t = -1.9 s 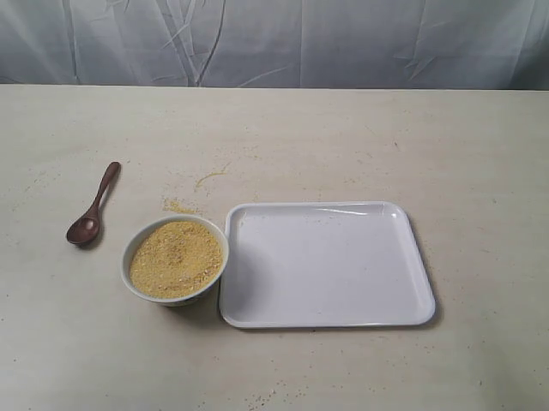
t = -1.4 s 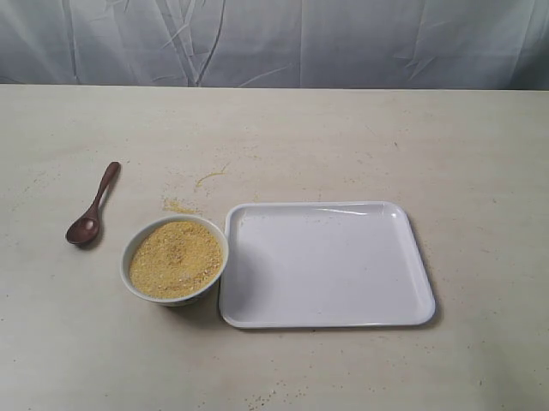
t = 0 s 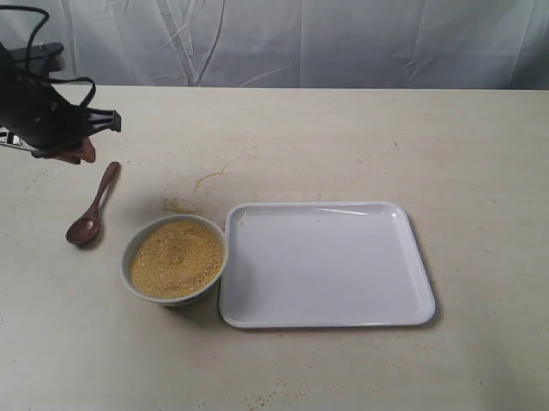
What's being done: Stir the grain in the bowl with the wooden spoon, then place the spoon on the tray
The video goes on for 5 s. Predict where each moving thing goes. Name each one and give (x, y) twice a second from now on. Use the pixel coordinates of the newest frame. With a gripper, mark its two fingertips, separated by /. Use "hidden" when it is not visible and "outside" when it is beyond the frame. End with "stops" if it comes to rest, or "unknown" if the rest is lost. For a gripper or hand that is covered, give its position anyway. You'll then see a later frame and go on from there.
dark wooden spoon: (93, 207) (93, 207) (93, 207) (89, 204) (117, 195) (169, 202) (170, 221) (175, 223) (176, 227) (174, 228) (164, 233)
robot's left gripper: (80, 157)/(94, 155) (82, 188)/(114, 189) (84, 186)/(113, 188) (90, 192)/(110, 194) (89, 157)/(98, 156) (189, 168)/(197, 166) (154, 204)/(187, 195) (148, 163)/(182, 160) (188, 93)/(189, 93) (198, 166)/(199, 167) (155, 194)/(156, 194)

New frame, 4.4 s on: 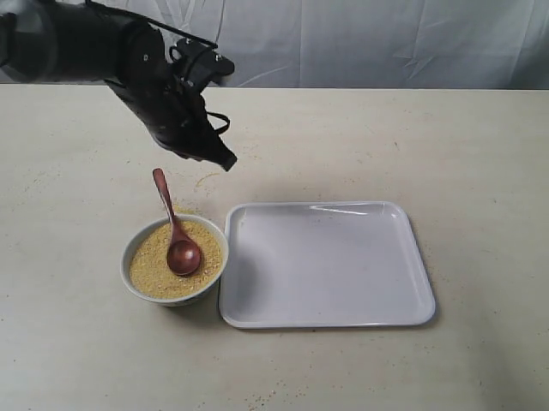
dark wooden spoon: (176, 227) (166, 232) (155, 237) (149, 241) (149, 241) (149, 241) (149, 241) (149, 241) (140, 242) (155, 227) (160, 203)
robot's left gripper: (202, 155)/(203, 155) (164, 190)/(164, 190) (127, 210)/(128, 210) (130, 175)/(130, 175) (58, 210)/(58, 209) (57, 230)/(78, 195) (74, 233)/(99, 199) (117, 226)/(139, 196) (136, 205)/(139, 201) (155, 166)/(156, 162) (156, 148)/(157, 144)

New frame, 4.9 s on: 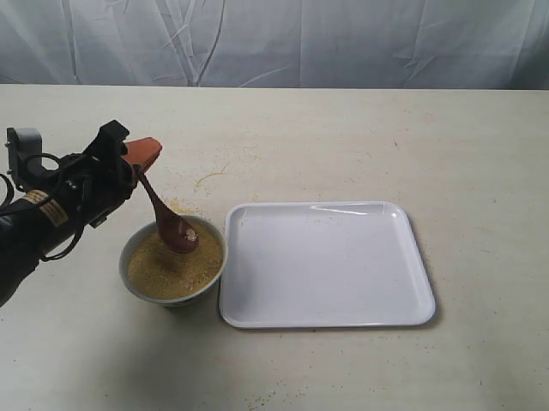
dark wooden spoon: (160, 205) (163, 197) (166, 205) (169, 212) (164, 186) (166, 183) (170, 198) (168, 187) (172, 182) (175, 198) (176, 203)
robot's left gripper: (155, 148)/(156, 144) (173, 136)/(175, 133) (190, 116)/(194, 117) (202, 169)/(206, 170) (198, 130)/(202, 131) (199, 148)/(202, 150) (183, 130)/(187, 130) (192, 106)/(195, 107) (217, 155)/(220, 156) (205, 153)/(209, 155) (225, 168)/(228, 170)

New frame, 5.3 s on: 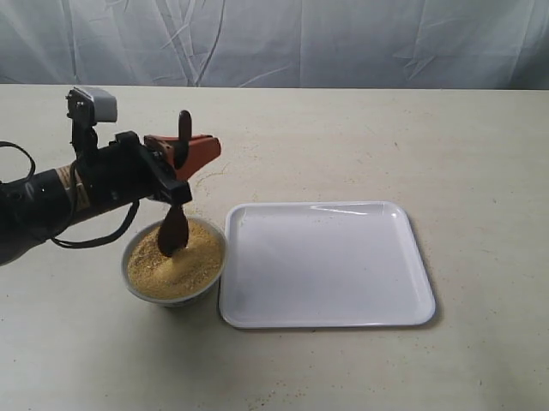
dark wooden spoon: (178, 191) (170, 191) (175, 192) (180, 183) (184, 185) (183, 147) (215, 140) (255, 153) (332, 239) (320, 271) (324, 254)
robot's left gripper: (215, 142)/(218, 143) (209, 151)/(212, 153) (226, 168)/(229, 170) (222, 148)/(225, 150) (228, 137)/(231, 140) (216, 104)/(219, 106) (243, 122)/(246, 124) (333, 114)/(337, 115) (393, 223)/(397, 224) (372, 252)/(391, 256) (363, 236)/(398, 243)

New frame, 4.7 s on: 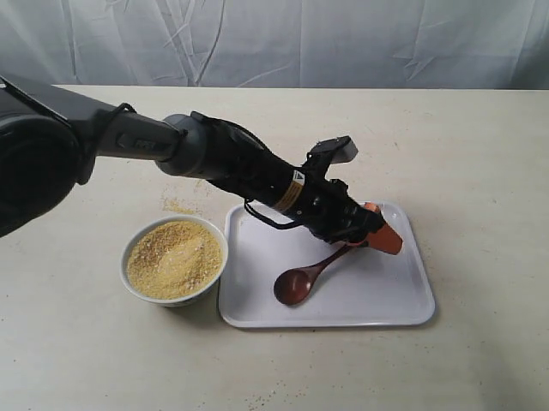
dark wooden spoon: (321, 266) (326, 247) (329, 252) (327, 247) stops
robot's left gripper: (369, 246)/(401, 252) (356, 224)/(391, 231) (363, 227)/(396, 240) (344, 151)/(370, 162) (294, 107)/(294, 107) (115, 83)/(115, 83) outside outside outside outside outside

